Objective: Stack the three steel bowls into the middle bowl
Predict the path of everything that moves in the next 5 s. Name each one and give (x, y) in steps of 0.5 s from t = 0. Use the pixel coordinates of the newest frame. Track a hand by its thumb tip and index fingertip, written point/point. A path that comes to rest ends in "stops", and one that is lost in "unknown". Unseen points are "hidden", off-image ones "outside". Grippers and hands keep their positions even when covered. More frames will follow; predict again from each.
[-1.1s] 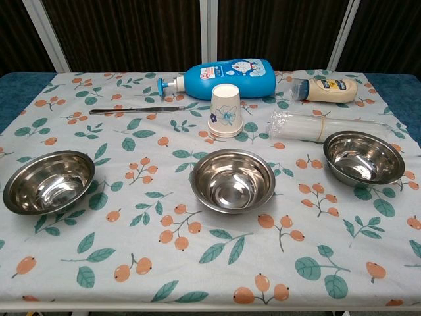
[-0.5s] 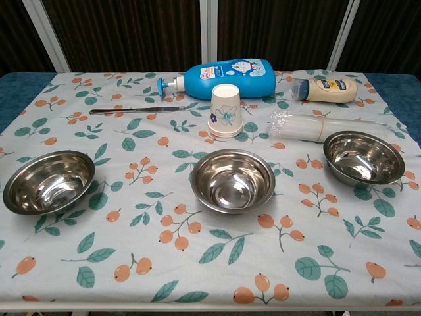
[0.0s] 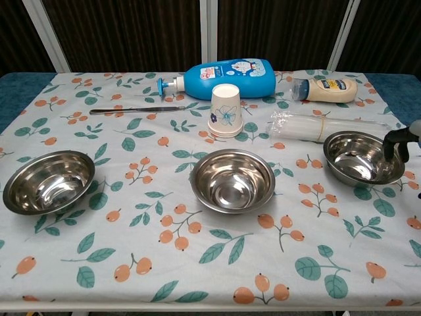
steel bowl: (364, 159) (364, 159) (363, 157) (339, 151) (282, 140) (246, 156) (233, 180) stops
right robot hand: (418, 196)/(405, 161) (387, 193)/(381, 169) (372, 189)/(375, 175) (346, 186)/(355, 176) (292, 177)/(300, 166) (267, 190)/(262, 168) (268, 206)/(241, 167) (291, 147)/(264, 100) (370, 72)/(352, 23) outside outside
left robot hand: outside outside outside outside outside outside outside outside (0, 197)/(25, 165) (0, 214)/(45, 190) (0, 223)/(31, 208)

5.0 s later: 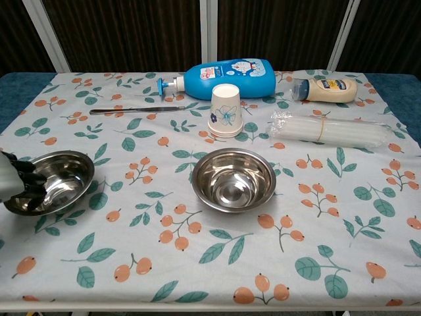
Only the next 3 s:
steel bowl: (49, 183) (49, 183) (57, 186) (80, 178) (109, 161) (191, 152) (231, 170)
left robot hand: (0, 223)/(31, 208) (27, 220)/(38, 202) (33, 219)/(39, 206) (52, 210)/(56, 200) (84, 194)/(84, 184) (164, 186)/(165, 176) (199, 191)/(213, 170)

